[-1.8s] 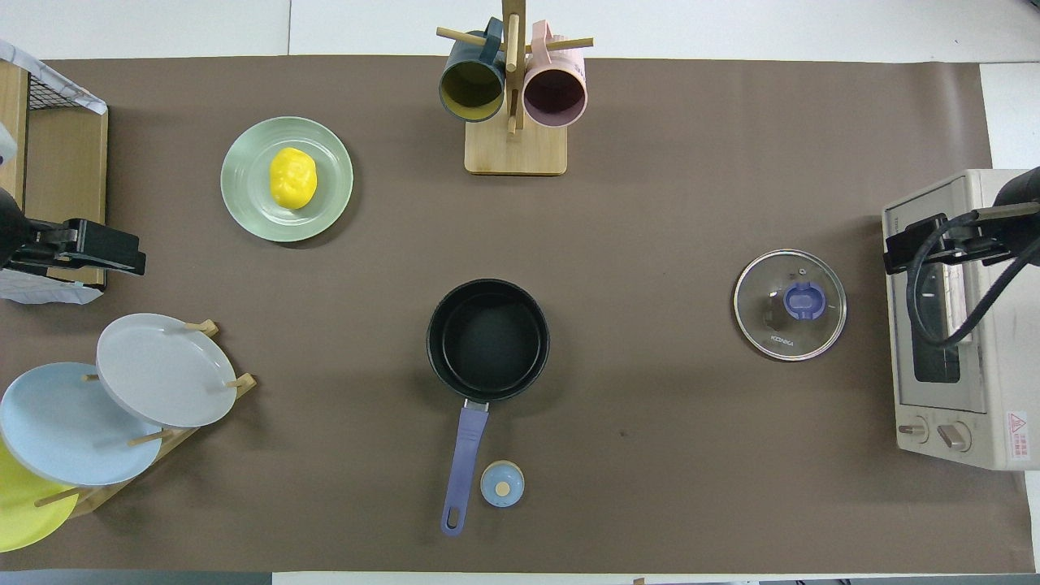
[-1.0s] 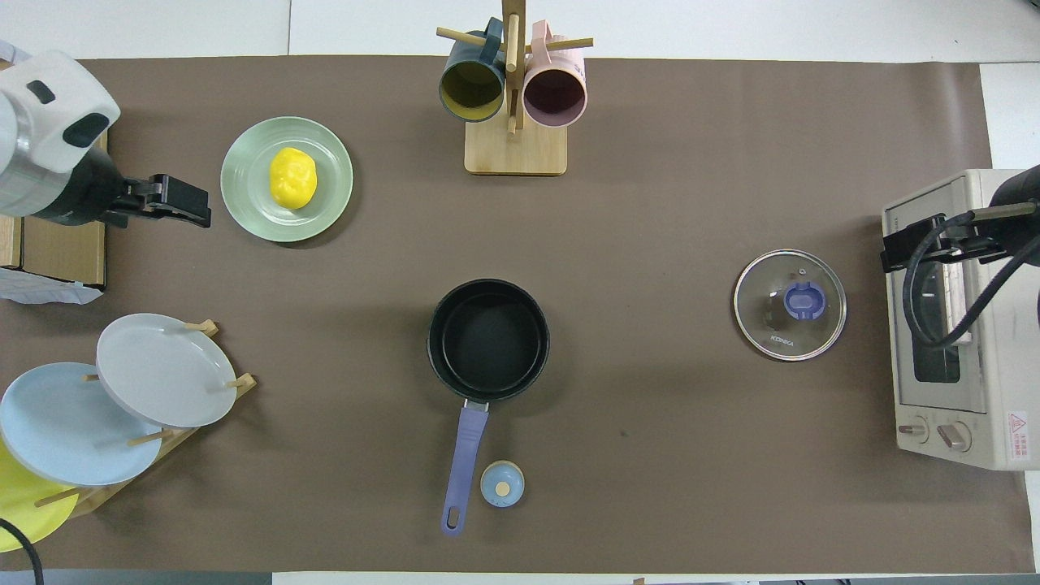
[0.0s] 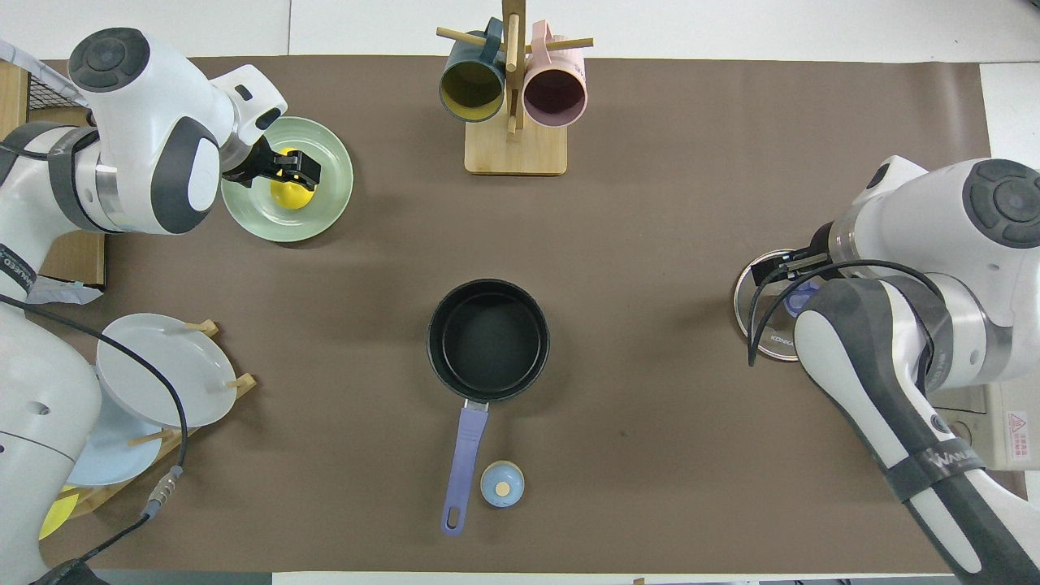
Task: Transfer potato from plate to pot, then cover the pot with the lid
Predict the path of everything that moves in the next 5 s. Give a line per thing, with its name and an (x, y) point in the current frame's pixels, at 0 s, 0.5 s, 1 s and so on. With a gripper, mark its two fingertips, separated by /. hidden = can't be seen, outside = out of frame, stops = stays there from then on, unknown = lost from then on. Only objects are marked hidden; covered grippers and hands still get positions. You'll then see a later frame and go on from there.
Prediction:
yellow potato: (292, 177) (292, 177) (292, 177) (291, 177) (291, 197) (346, 246) (443, 311) (490, 348) stops
glass lid with blue knob: (790, 305) (790, 305) (790, 305) (790, 305) (790, 305) (790, 305) (790, 305) (792, 302) (793, 291) (772, 275) (740, 278)
robot's left gripper: (305, 181)/(247, 179) (306, 168)/(248, 164) (313, 174)/(257, 170) (311, 178)/(273, 175) (289, 170)/(246, 170) (393, 259)/(344, 263) (504, 324)/(461, 329) (506, 342)/(465, 346) (508, 339)/(470, 343) (507, 327)/(447, 334) (334, 246)/(260, 253)
robot's right gripper: (824, 257)/(761, 273) (838, 277)/(779, 291) (830, 292)/(773, 306) (826, 297)/(770, 312) (823, 298)/(771, 312) (824, 293)/(772, 306) (824, 293)/(779, 304) (821, 293)/(781, 303) (833, 270)/(792, 281) (802, 257)/(758, 269) (771, 262)/(726, 272)

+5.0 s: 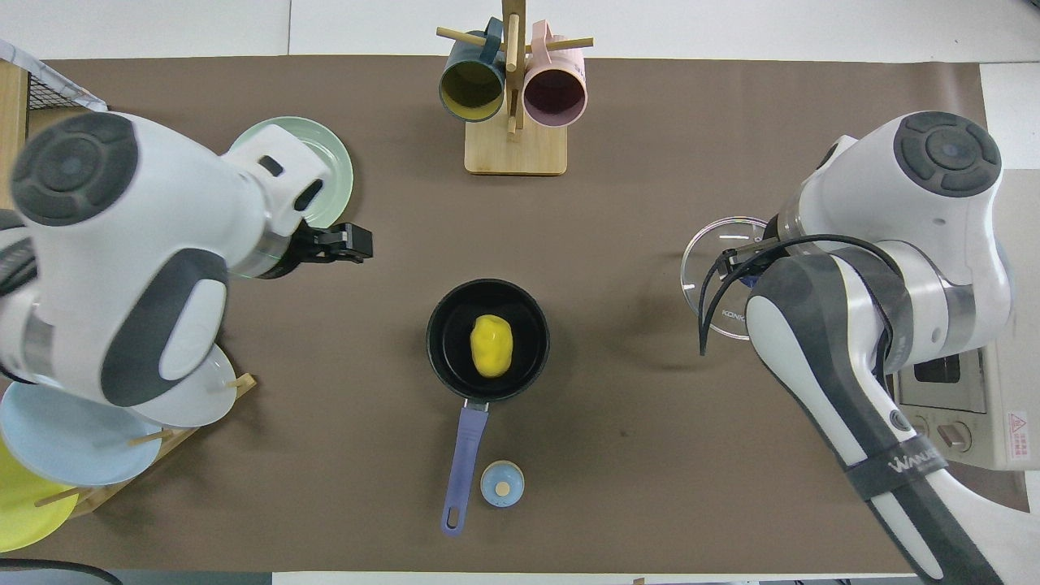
glass lid with blue knob: (743, 278) (623, 297) (557, 330) hidden (488, 353) (489, 349) (490, 346) stops
robot's left gripper: (340, 247)/(266, 255) (181, 257)/(98, 257) (150, 268)/(57, 267) stops
robot's right gripper: (773, 262)/(727, 272) (659, 285)/(608, 291) (549, 342)/(497, 344) (515, 350)/(465, 351) (508, 348)/(459, 348) (516, 340)/(470, 341) (513, 339)/(467, 341) stops

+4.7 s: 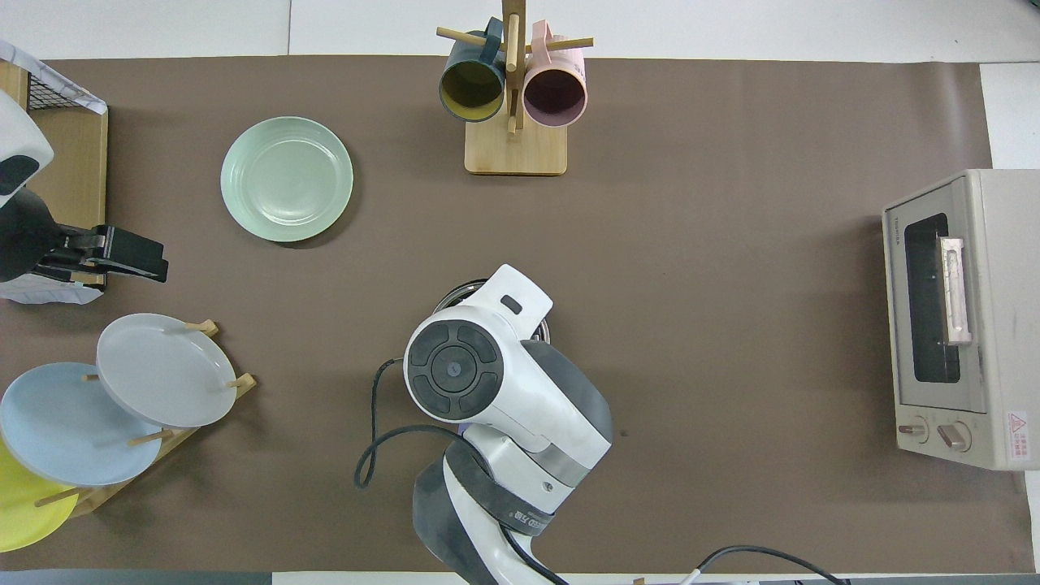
robot's right gripper: (507, 336)/(462, 340) (508, 332)/(464, 338) (510, 332)/(463, 338) (524, 319)/(458, 327) (647, 256)/(569, 267) (853, 250)/(765, 262) (944, 273)/(854, 285) (972, 280)/(885, 291) (984, 280)/(896, 289) (990, 278)/(901, 287) (993, 278)/(904, 287)

